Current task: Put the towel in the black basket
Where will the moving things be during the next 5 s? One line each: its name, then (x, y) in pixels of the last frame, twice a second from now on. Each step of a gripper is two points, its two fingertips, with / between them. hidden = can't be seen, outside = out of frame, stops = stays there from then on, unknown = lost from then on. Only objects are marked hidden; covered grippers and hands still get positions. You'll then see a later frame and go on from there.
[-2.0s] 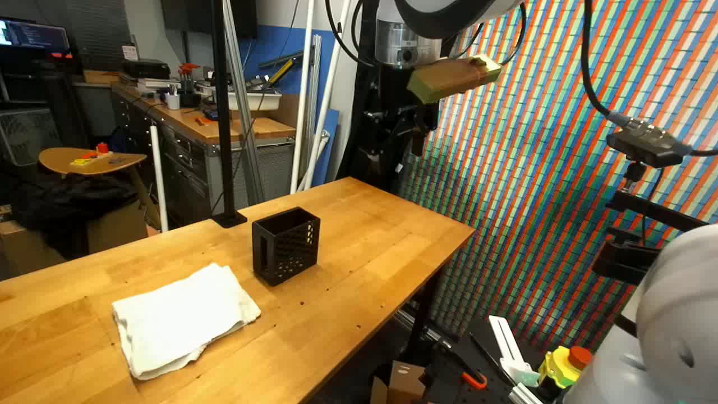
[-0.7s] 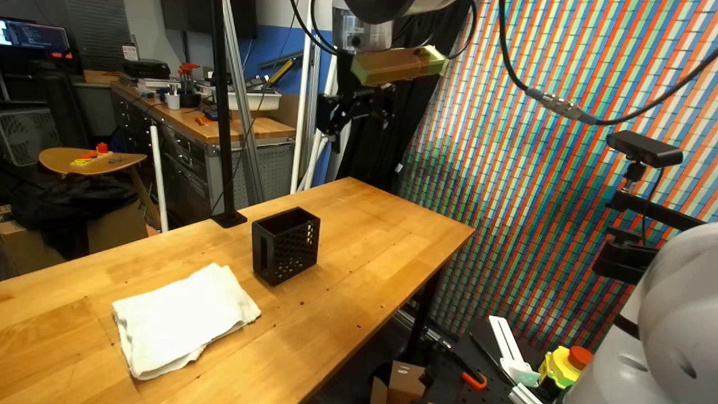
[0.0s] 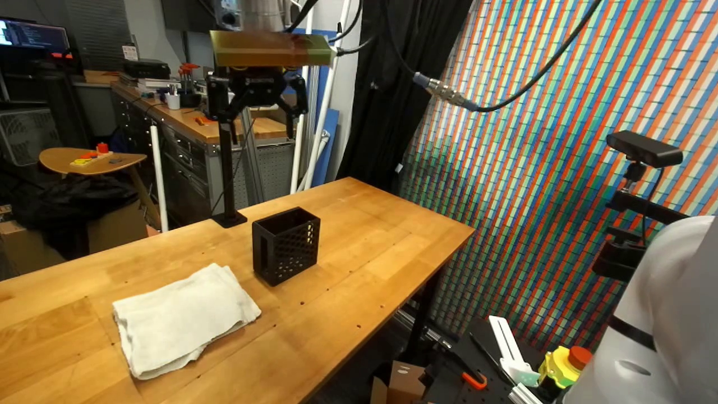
white towel: (184, 320) (184, 320) (184, 320) (184, 320) (184, 320) (184, 320) (184, 320) (175, 323) (169, 320) (177, 288) (188, 249)
gripper: (290, 135)/(240, 141) (228, 138)/(167, 143) (201, 161)/(140, 170) (187, 204)/(125, 216) (184, 236)/(125, 252) (196, 278)/(145, 301) (208, 307)/(163, 334) (193, 313)/(161, 332) (180, 312)/(171, 316) (181, 292)/(173, 295) (200, 233)/(192, 236)

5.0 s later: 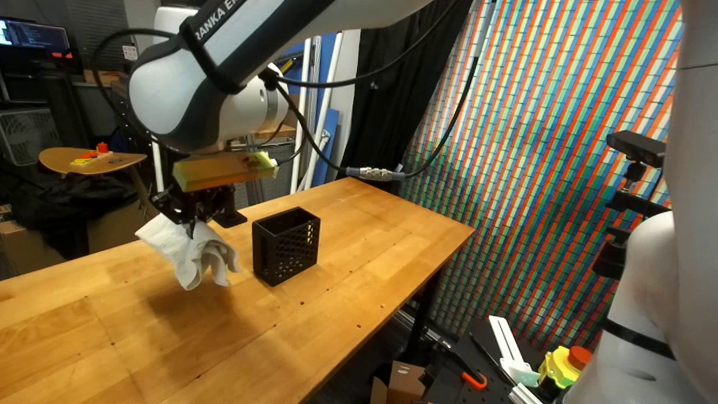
white towel: (188, 249) (248, 200) (289, 189) (285, 201) (277, 211) (279, 213) (279, 215) (276, 216) (276, 214) stops
gripper: (200, 233)/(192, 236) (257, 184)/(251, 185) (296, 175)/(290, 177) (293, 189)/(288, 190) (284, 208)/(278, 210) (289, 222)/(284, 224) (282, 232)/(278, 234) (280, 239)/(276, 241) (283, 229)/(277, 232) (282, 208)/(274, 212) (272, 194)/(268, 196)

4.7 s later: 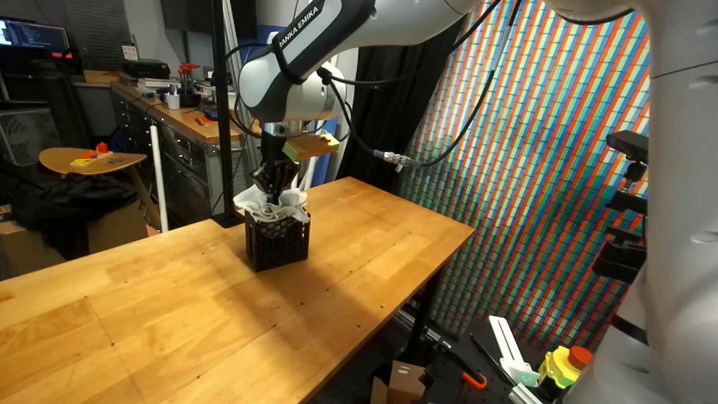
gripper: (276, 203)/(272, 205) (269, 187)/(265, 189) (267, 184)/(263, 185) (279, 203)/(276, 204) (278, 224)/(275, 226) (276, 226)/(273, 228) (280, 221)/(277, 223) (284, 193)/(280, 195) (269, 168)/(263, 170) (272, 168)/(248, 174) (267, 189)/(241, 197)

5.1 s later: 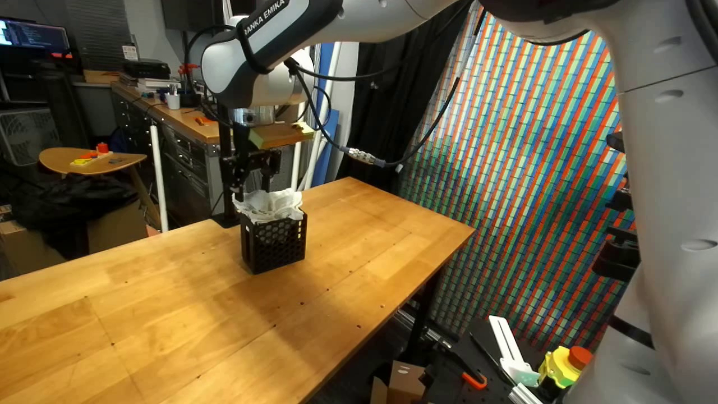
white towel: (269, 212) (271, 212) (274, 215) (278, 219) (280, 222) (280, 225) (276, 236) (273, 241) (272, 235) stops
gripper: (266, 191)/(242, 200) (263, 203)/(257, 205) (264, 206)/(261, 207) (269, 214)/(266, 216) (276, 224)/(273, 225) (276, 228)/(272, 229) (271, 237)/(267, 237) (269, 248)/(266, 248) (277, 220)/(267, 223) (282, 191)/(259, 198) (271, 184)/(266, 186)

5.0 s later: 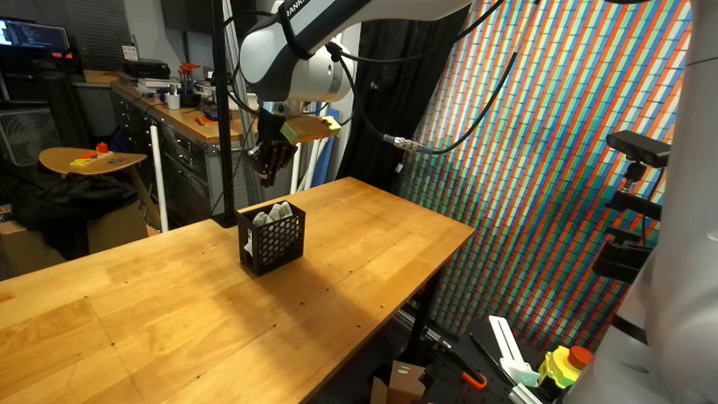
gripper: (271, 184)/(266, 186) (286, 193)/(283, 194) (286, 205)/(284, 206) (280, 216)/(277, 217) (263, 214)/(261, 216) (266, 221)/(263, 223) (268, 224)/(266, 225) (274, 224)/(272, 225) (284, 223)/(281, 224) (282, 211)/(279, 212) (285, 198)/(282, 200)

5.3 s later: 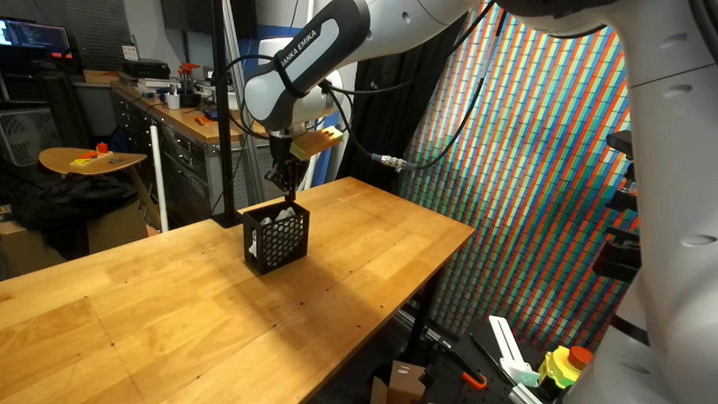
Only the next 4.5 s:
gripper: (293, 199)/(291, 200) (295, 202)/(292, 203) (293, 203)/(290, 204) (288, 204)/(285, 206) (285, 212)/(282, 214) (288, 225)/(286, 227) (291, 229)/(288, 231) (290, 226)/(288, 227) (281, 213)/(279, 214) (268, 220)/(265, 222)

